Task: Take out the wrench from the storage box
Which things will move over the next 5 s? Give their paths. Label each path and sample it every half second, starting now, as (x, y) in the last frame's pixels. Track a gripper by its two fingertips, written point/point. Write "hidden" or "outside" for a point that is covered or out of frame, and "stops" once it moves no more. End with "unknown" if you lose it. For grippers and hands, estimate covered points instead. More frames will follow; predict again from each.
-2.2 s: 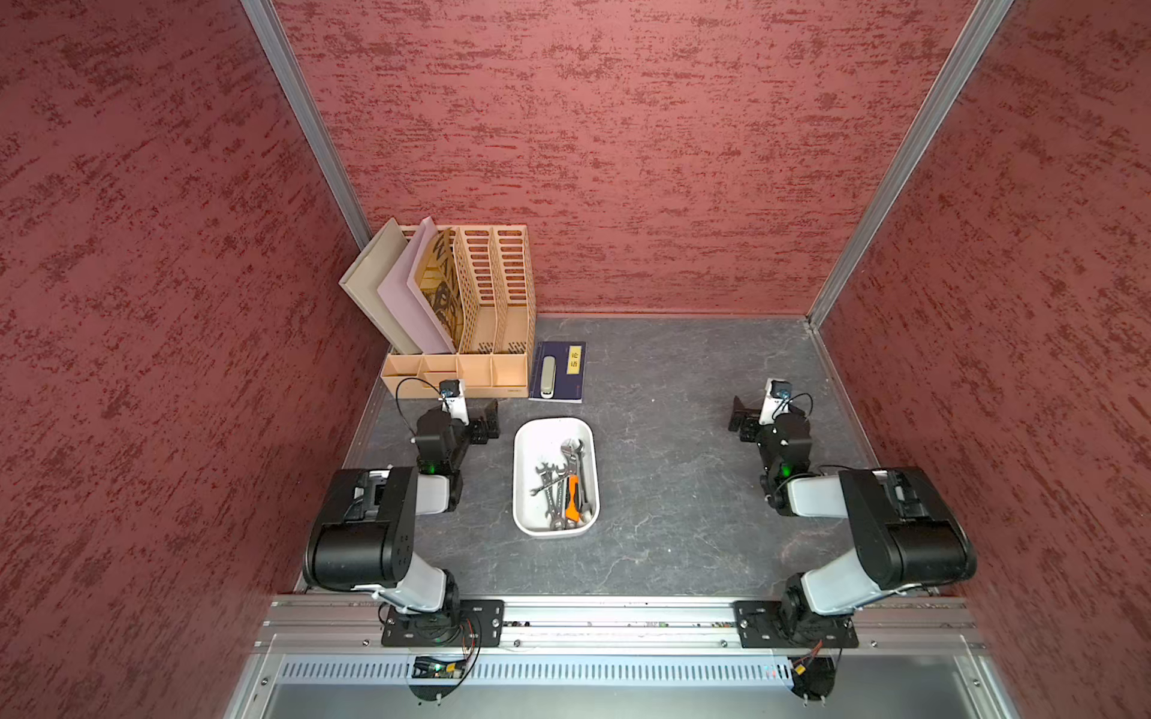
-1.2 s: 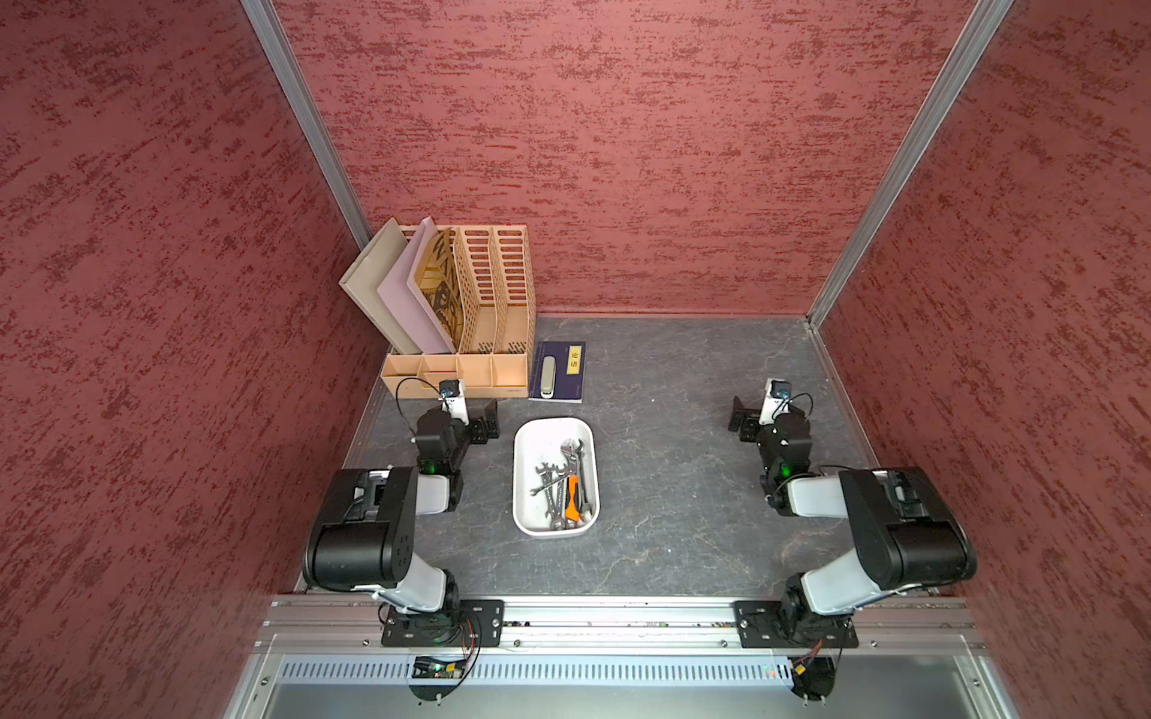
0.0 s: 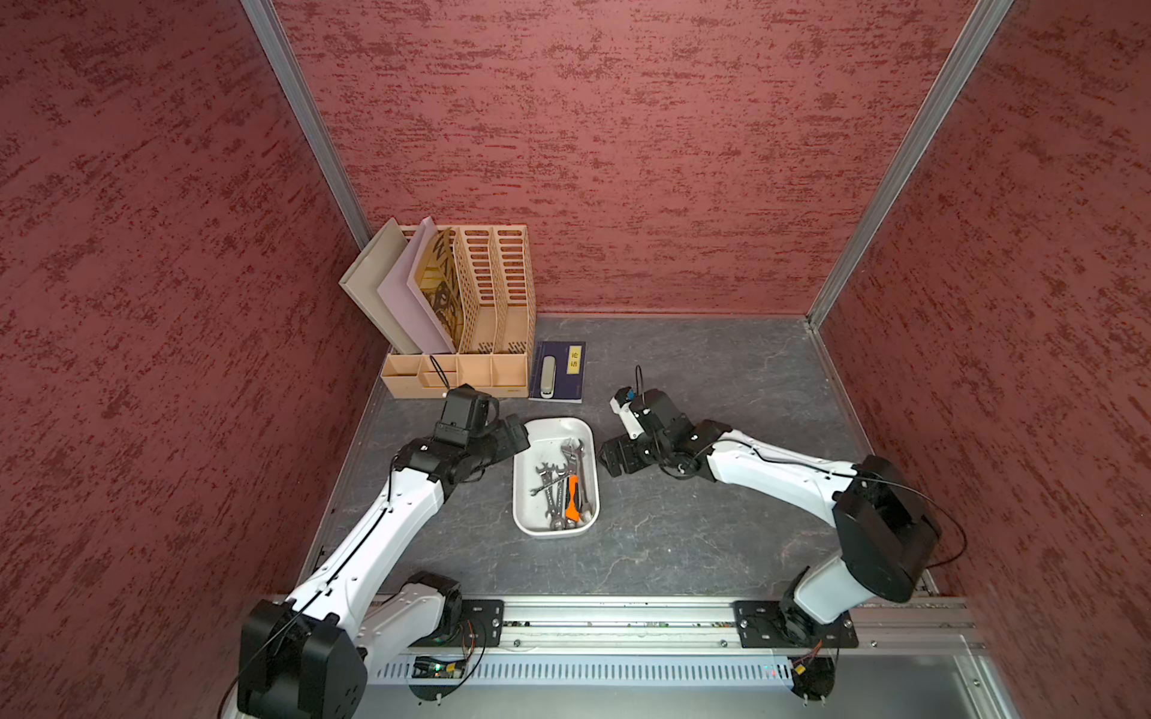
white storage box: (556, 476) (569, 473) (583, 469) (613, 442) (617, 411) (624, 404) stops
small silver wrench: (549, 484) (559, 481) (570, 478) (602, 448) (608, 416) (615, 411) (624, 413) stops
long silver wrench: (583, 478) (593, 476) (604, 475) (633, 449) (638, 417) (643, 409) stops
orange-handled adjustable wrench: (572, 485) (582, 483) (592, 480) (623, 454) (628, 421) (633, 412) stops
robot's left gripper: (484, 451)/(525, 432) (522, 495)/(560, 473) (545, 489)/(584, 470) (581, 449)/(617, 433) (589, 415)/(623, 397) (591, 412)/(622, 392) (595, 427)/(626, 407) (564, 418)/(596, 396) stops
robot's right gripper: (597, 459)/(631, 445) (577, 485)/(597, 478) (591, 475)/(612, 469) (624, 451)/(647, 449) (629, 417)/(651, 417) (634, 393)/(658, 394) (619, 385)/(636, 390) (618, 409)/(630, 413) stops

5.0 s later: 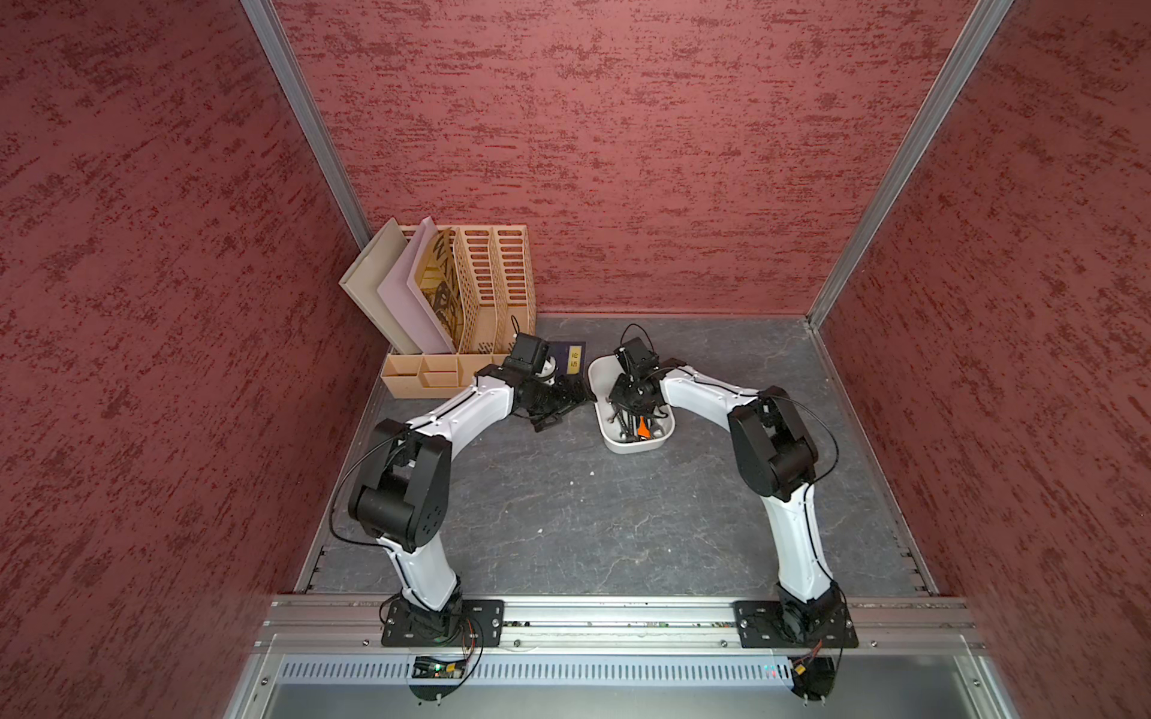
small silver wrench: (624, 413) (626, 415) (627, 418) (629, 424) (638, 514) (637, 522) stops
robot's left gripper: (562, 420)/(595, 399) (562, 420)/(595, 400) (556, 419)/(590, 400) (544, 404)/(581, 386) (548, 410)/(586, 395) (546, 411)/(585, 397) (548, 412)/(586, 398) (557, 414)/(595, 401) (559, 398)/(597, 383) stops
robot's right gripper: (619, 401)/(627, 405) (622, 402)/(624, 403) (623, 393)/(625, 394) (622, 416)/(625, 417) (630, 508)/(632, 508) (632, 521)/(635, 522) (634, 533)/(645, 533) (627, 491)/(642, 489) (621, 406)/(633, 404) (630, 408)/(648, 406) (624, 400)/(652, 397)

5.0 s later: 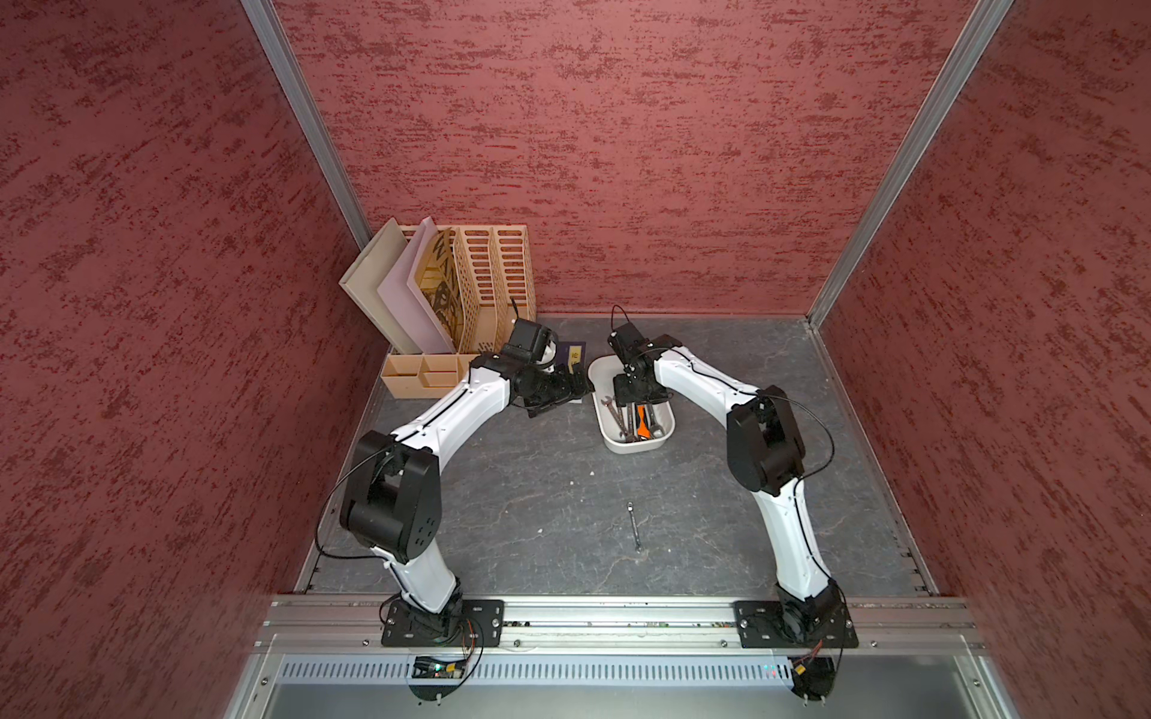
long silver wrench: (649, 408) (649, 408) (648, 408) (647, 408) (647, 408) (647, 408) (647, 407) (643, 403) (641, 399) (646, 392) (656, 440)
robot's right gripper: (624, 400)/(653, 397) (627, 404)/(656, 402) (628, 402)/(647, 403) (634, 401)/(644, 401) (633, 400)/(646, 401) (635, 400)/(645, 400) (632, 397)/(648, 397) (634, 394)/(646, 393) (639, 390)/(642, 390) (638, 375)/(642, 375) (649, 412)/(654, 412)

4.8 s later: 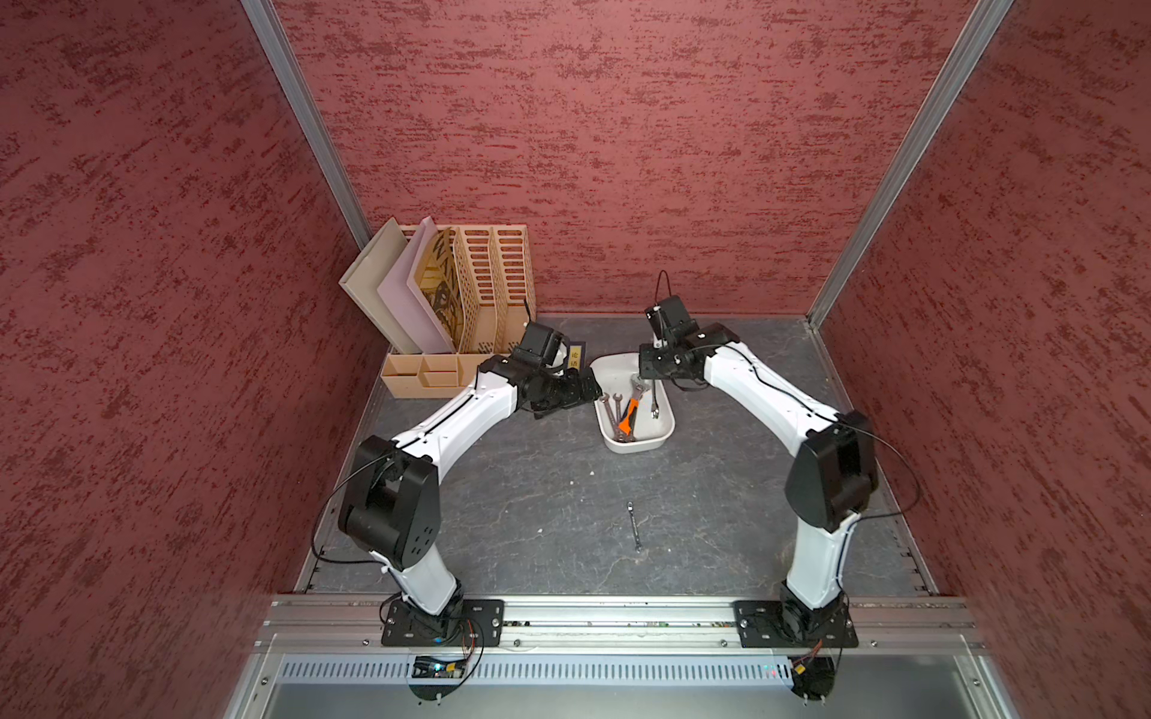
long silver wrench: (655, 385) (658, 503) (647, 521) stops
robot's left gripper: (563, 406)/(601, 394) (565, 402)/(606, 393) (563, 406)/(604, 398) (563, 407)/(604, 399) (562, 408)/(603, 400) (541, 404)/(582, 394) stops
robot's right gripper: (647, 368)/(651, 368) (647, 481)/(651, 481) (638, 505)/(642, 505) (639, 509)/(647, 508) (650, 509)/(663, 509) (612, 416)/(632, 417) (622, 408)/(642, 411) (622, 410)/(638, 412) (626, 409)/(638, 410) (628, 408)/(640, 410) (631, 396)/(643, 397)

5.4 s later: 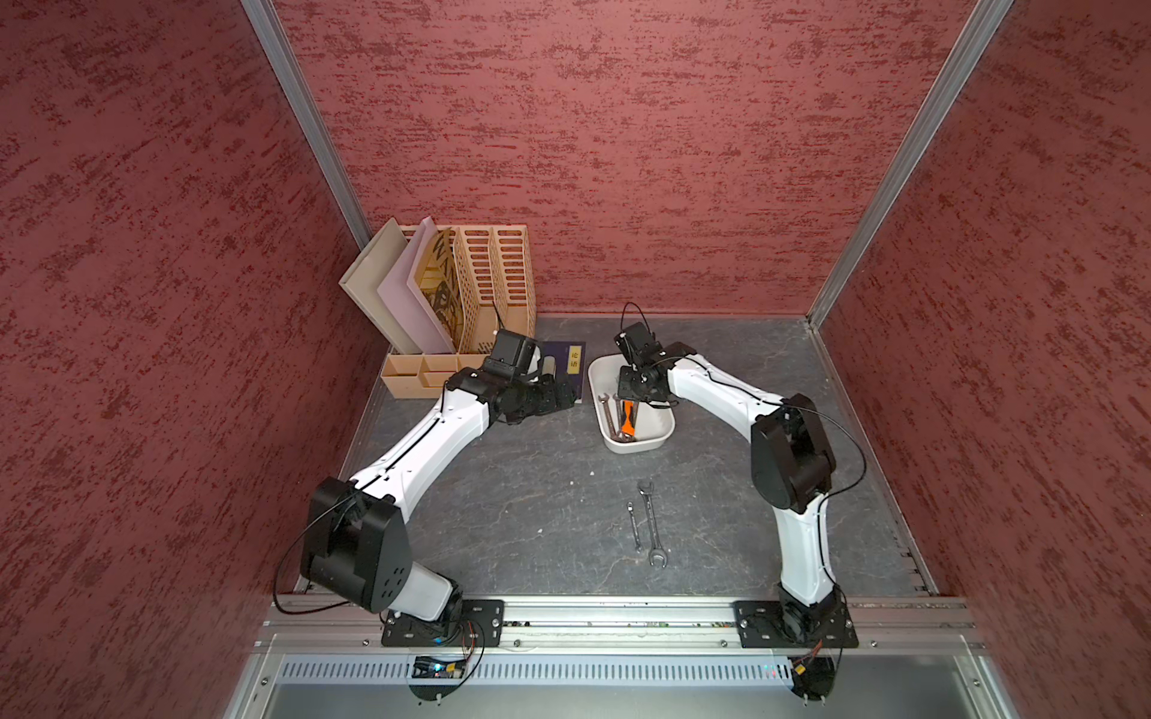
orange-handled adjustable wrench: (628, 410) (628, 410) (628, 410) (628, 411) (628, 412) (630, 412) (632, 411) (632, 410) (633, 409) (635, 402) (623, 455)
robot's right gripper: (635, 391)/(637, 391) (622, 398)/(635, 399) (622, 404)/(634, 404) (622, 404)/(633, 404) (624, 404)/(634, 405) (624, 406)/(634, 405) (624, 406)/(633, 406) (624, 405)/(634, 405) (627, 404)/(637, 404) (626, 389)/(637, 389) (608, 428)/(620, 427)

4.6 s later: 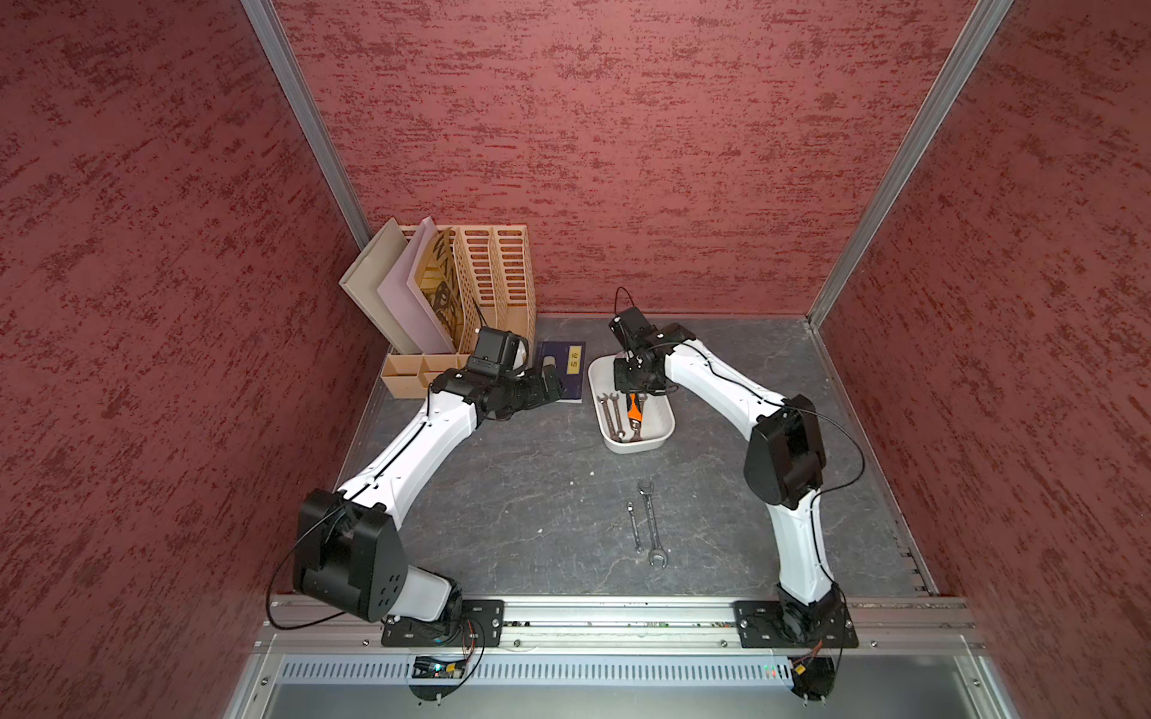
orange-handled adjustable wrench: (635, 401) (621, 469) (613, 532) (617, 540) (610, 541) (603, 534) stops
robot's left gripper: (523, 401)/(563, 387) (518, 401)/(559, 387) (511, 416)/(553, 403) (511, 420)/(553, 408) (516, 423)/(558, 411) (517, 424)/(559, 412) (531, 400)/(572, 388) (547, 383)/(586, 370) stops
robot's right gripper: (624, 386)/(635, 386) (608, 452)/(620, 450) (601, 522)/(614, 520) (605, 537)/(617, 535) (600, 535)/(612, 532) (588, 527)/(612, 521) (593, 444)/(616, 441) (627, 408)/(643, 408) stops

